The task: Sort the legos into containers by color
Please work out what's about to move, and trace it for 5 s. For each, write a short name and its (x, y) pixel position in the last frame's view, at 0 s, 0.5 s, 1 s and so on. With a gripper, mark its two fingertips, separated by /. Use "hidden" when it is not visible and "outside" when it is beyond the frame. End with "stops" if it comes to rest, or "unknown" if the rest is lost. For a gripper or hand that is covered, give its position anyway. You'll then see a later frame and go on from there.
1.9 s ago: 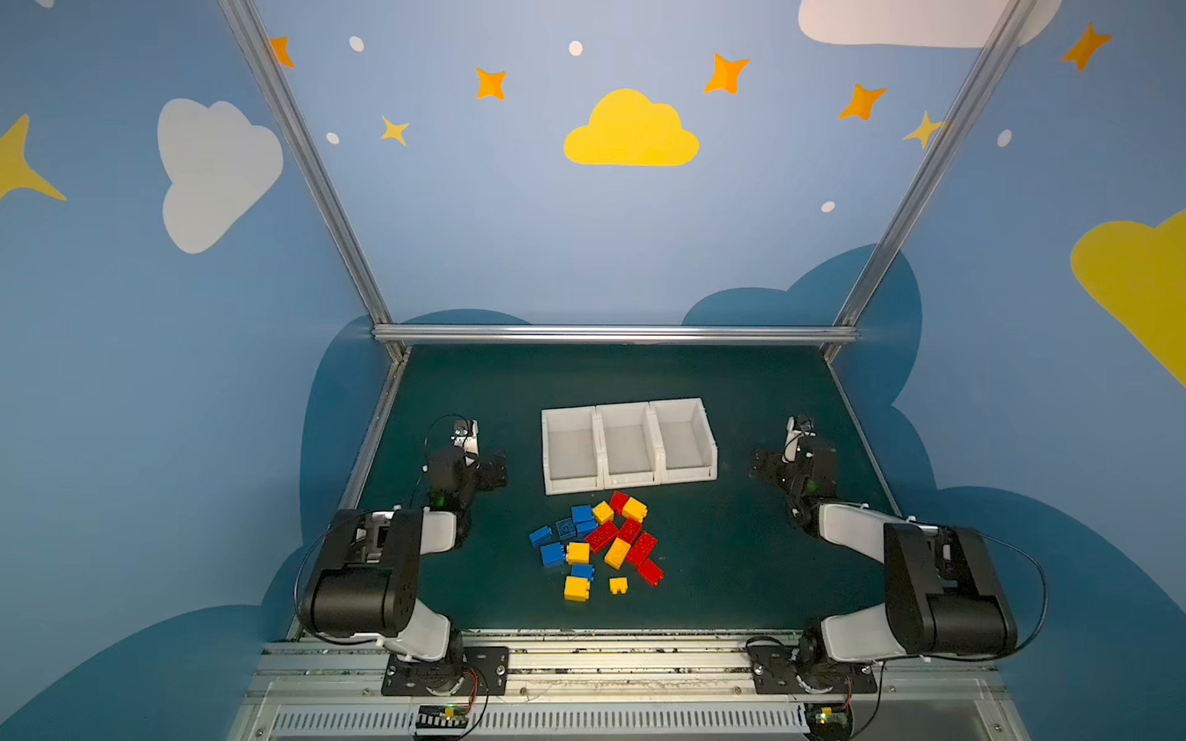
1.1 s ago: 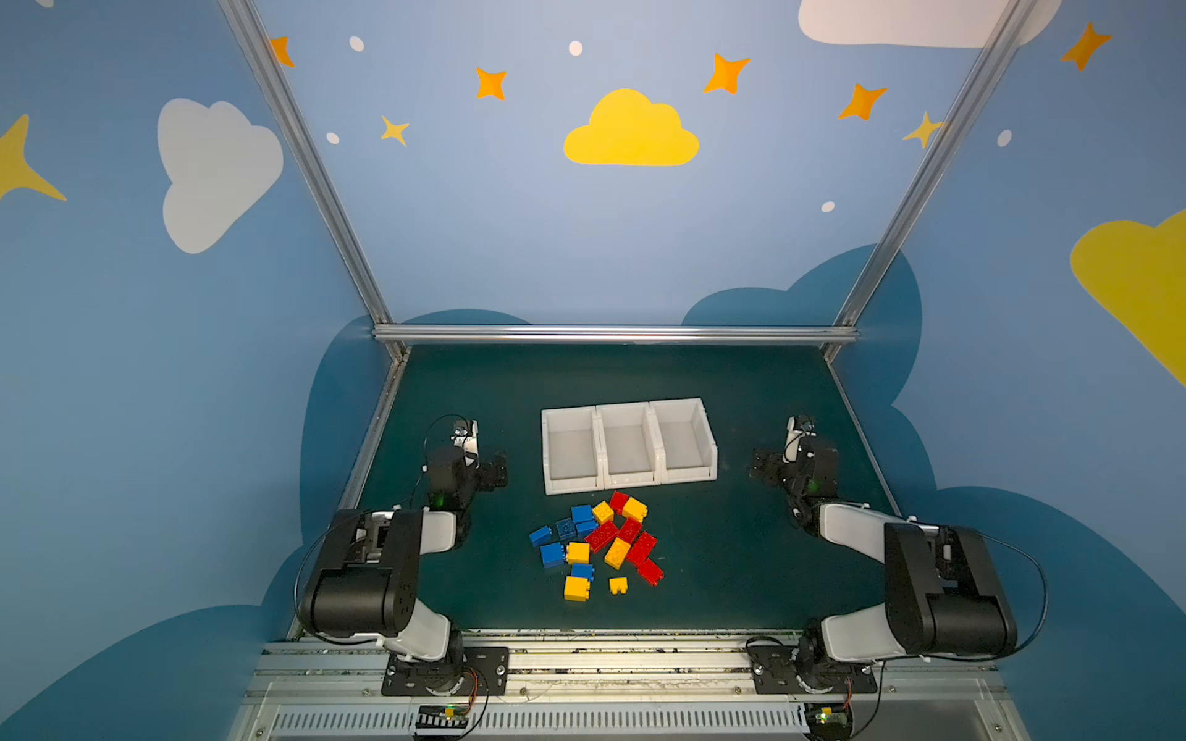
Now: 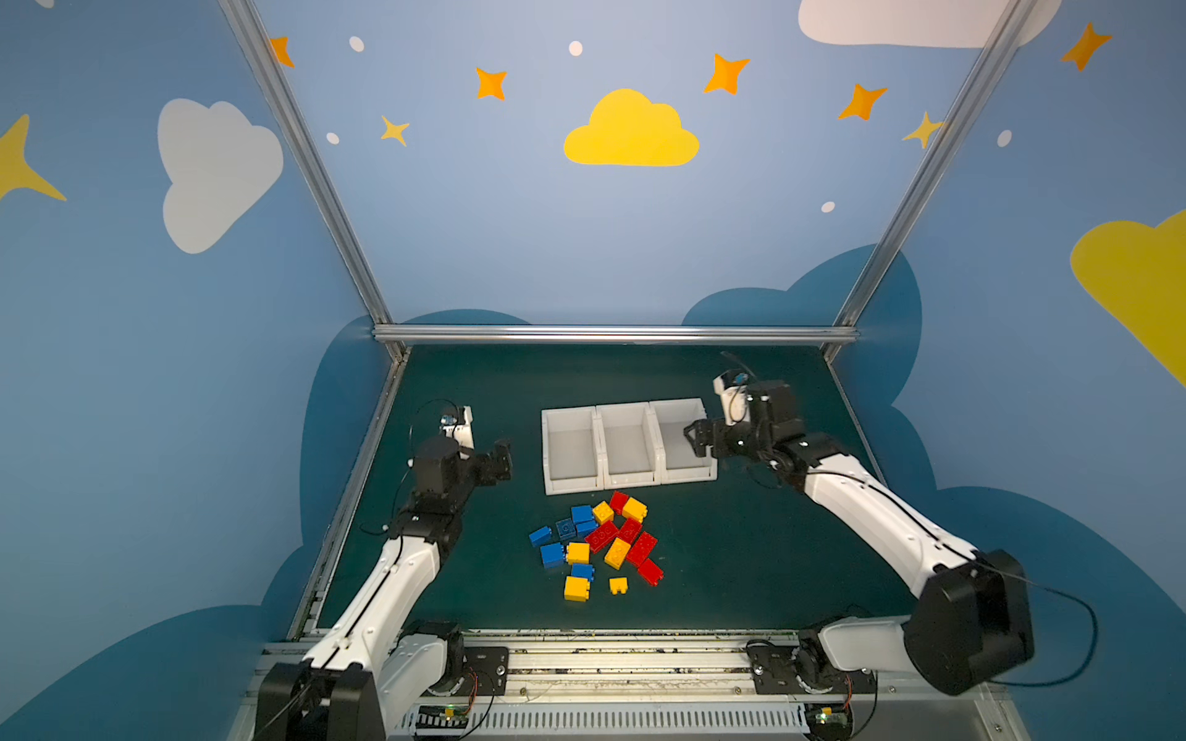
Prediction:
small yellow brick: (602, 511) (602, 511) (602, 511) (603, 511) hidden (688, 454) stops
left gripper: (510, 448)/(510, 476) (517, 471)/(517, 500) (522, 473)/(522, 504) (526, 474)/(526, 506) (530, 476)/(530, 508) (550, 481)/(546, 513) (570, 486)/(564, 517) (584, 489)/(576, 521) (594, 492)/(586, 522) (602, 496)/(589, 524) (596, 503)/(588, 523)
right gripper: (688, 428)/(695, 456) (610, 472)/(623, 498) (595, 490)/(612, 514) (594, 500)/(609, 519) (619, 478)/(631, 494) (658, 448)/(668, 465) (671, 433)/(682, 457) stops

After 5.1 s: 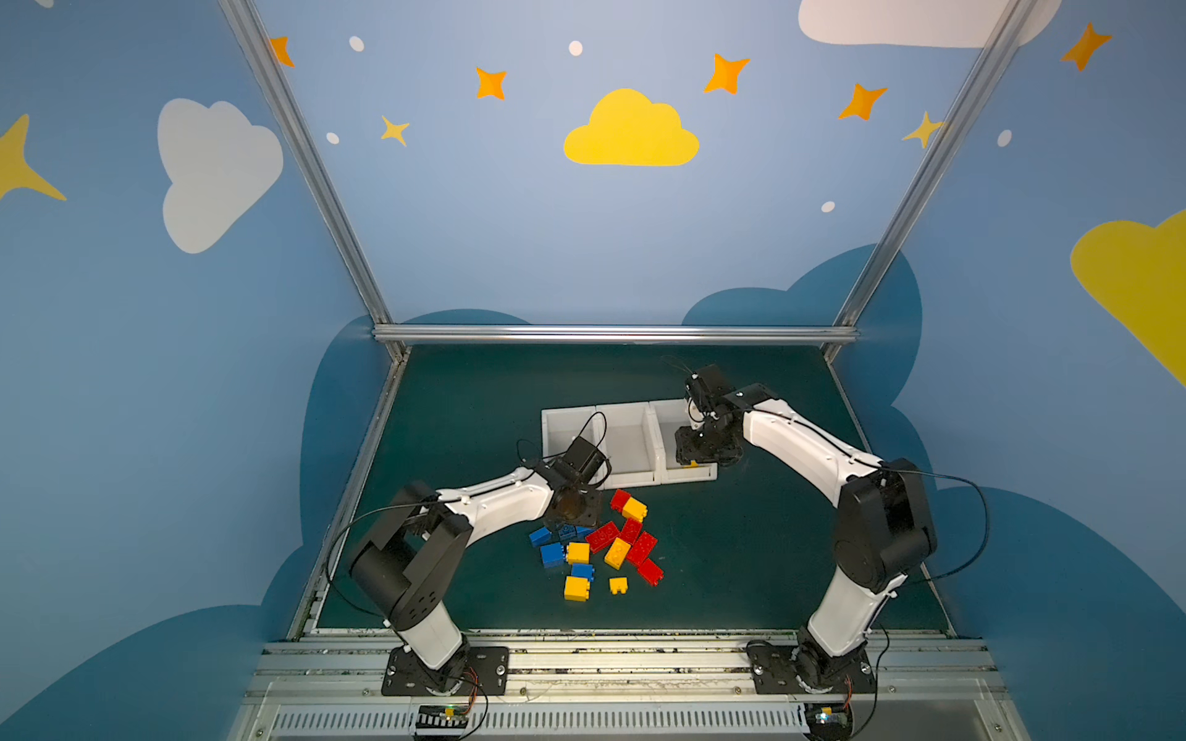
left gripper: (595, 504)/(587, 522) (597, 502)/(589, 521) (619, 495)/(612, 513) (642, 449)/(634, 469) (643, 436)/(633, 465) (631, 441)/(623, 471) (581, 444)/(578, 476) (556, 449)/(555, 482) (551, 453)/(552, 487) stops
right gripper: (676, 433)/(682, 463) (676, 433)/(682, 463) (678, 433)/(684, 463) (682, 435)/(688, 465) (684, 436)/(690, 465) (679, 447)/(688, 476) (647, 497)/(662, 522) (626, 532)/(647, 555) (622, 543)/(643, 564) stops

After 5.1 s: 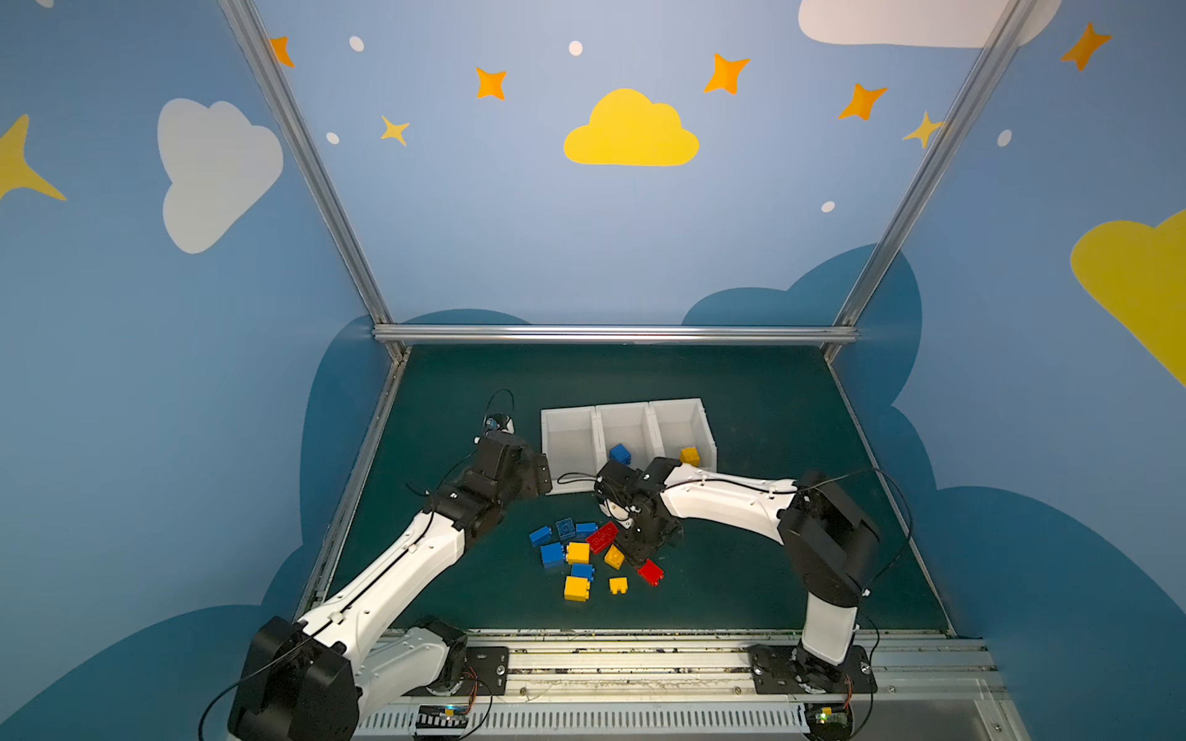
left gripper: (547, 459)/(549, 493) (544, 462)/(546, 494) (539, 466)/(541, 499) (537, 471)/(539, 504) (537, 472)/(539, 505) (544, 485)/(544, 518) (552, 502)/(550, 534) (558, 516)/(554, 547) (557, 523)/(551, 548) stops
right gripper: (626, 545)/(643, 559) (623, 521)/(639, 536) (595, 464)/(610, 481) (568, 445)/(583, 462) (573, 437)/(591, 458) (594, 436)/(611, 459) (618, 437)/(633, 461) (637, 437)/(650, 463) stops

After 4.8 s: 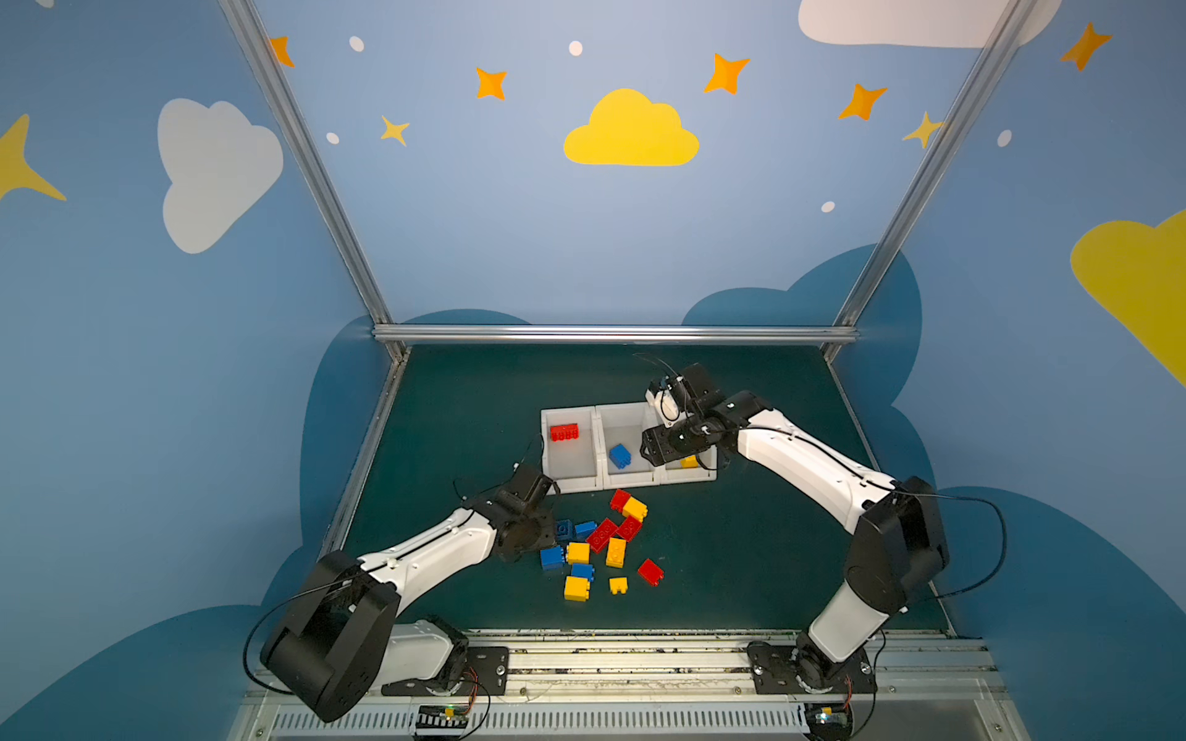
left gripper: (550, 528)/(549, 545) (552, 522)/(549, 539) (574, 492)/(571, 508) (618, 448)/(614, 465) (641, 431)/(635, 450) (629, 426)/(623, 449) (617, 422)/(612, 449) (598, 419)/(594, 450) (572, 428)/(570, 459) (561, 437)/(560, 467) (561, 438)/(559, 468)
right gripper: (641, 439)/(654, 465) (641, 439)/(654, 465) (650, 438)/(663, 464) (672, 435)/(683, 463) (681, 440)/(691, 467) (669, 461)/(681, 488) (657, 482)/(671, 509) (643, 501)/(659, 529) (629, 500)/(647, 523) (623, 498)/(637, 517) (631, 491)/(644, 508)

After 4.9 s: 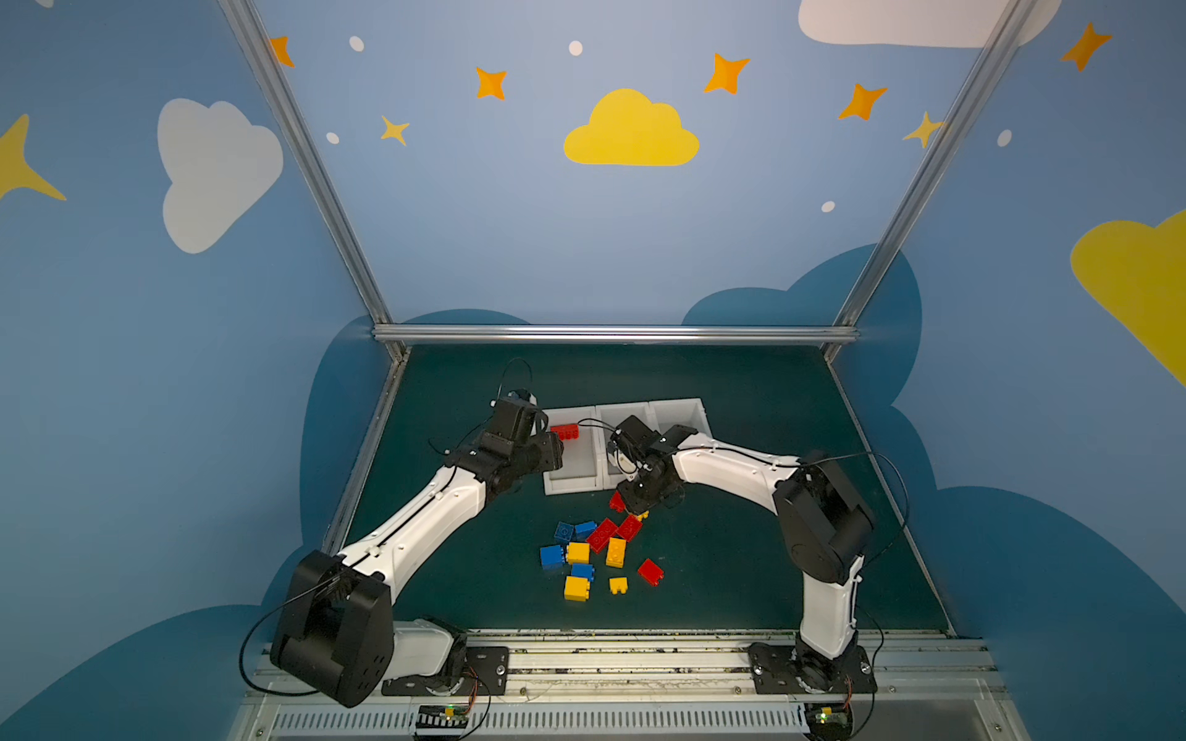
yellow brick: (637, 508) (671, 469) (687, 450) (689, 448) hidden hidden (684, 428) stops
left gripper: (561, 437)/(560, 467) (560, 441)/(558, 471) (558, 447)/(556, 478) (558, 450)/(556, 481) (558, 450)/(556, 482) (556, 455)/(554, 487) (559, 474)/(556, 506) (573, 511)/(567, 543) stops
right gripper: (625, 498)/(637, 515) (659, 461)/(671, 478) (674, 433)/(684, 449) (678, 426)/(687, 445) (674, 420)/(683, 445) (675, 413)/(683, 440) (678, 414)/(685, 442) (682, 426)/(689, 454) stops

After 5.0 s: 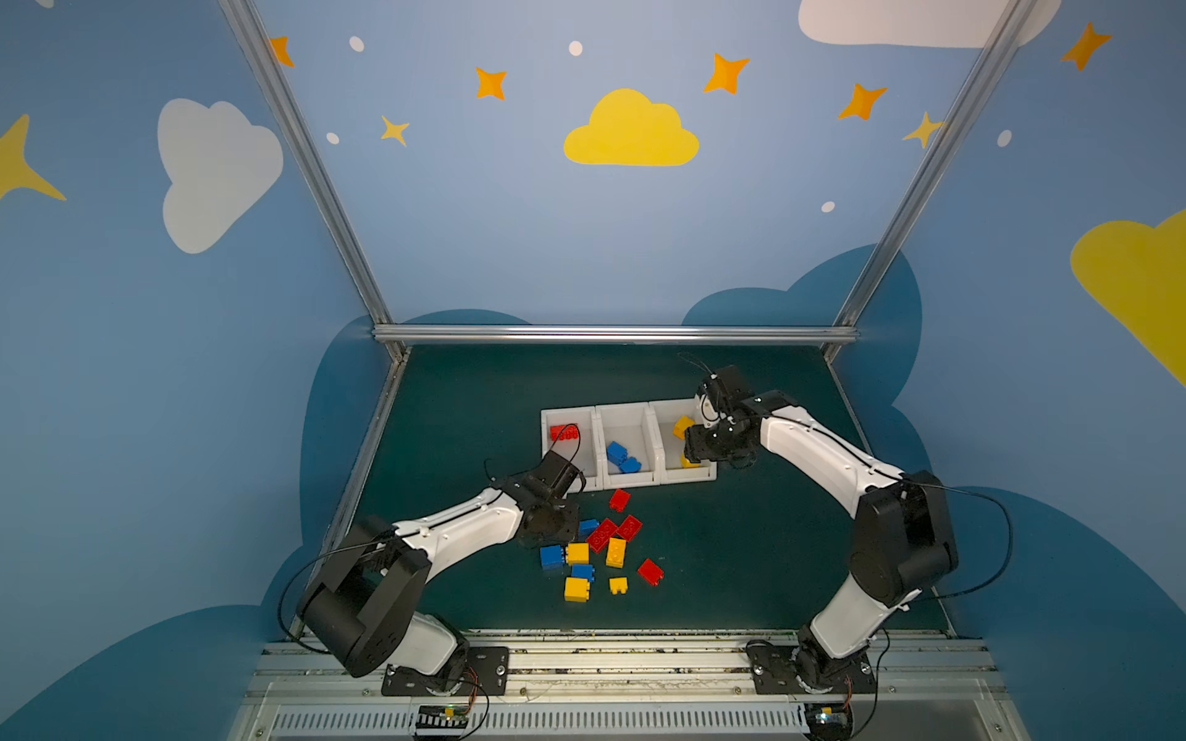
left gripper: (574, 521)/(569, 539) (600, 472)/(595, 491) (623, 448)/(615, 474) (635, 435)/(625, 465) (620, 430)/(612, 461) (575, 437)/(571, 470) (547, 447)/(545, 480) (541, 451)/(540, 484) stops
right gripper: (686, 433)/(693, 461) (688, 433)/(693, 461) (691, 437)/(698, 466) (692, 440)/(699, 470) (662, 464)/(673, 493) (627, 498)/(644, 523) (617, 511)/(636, 534) stops

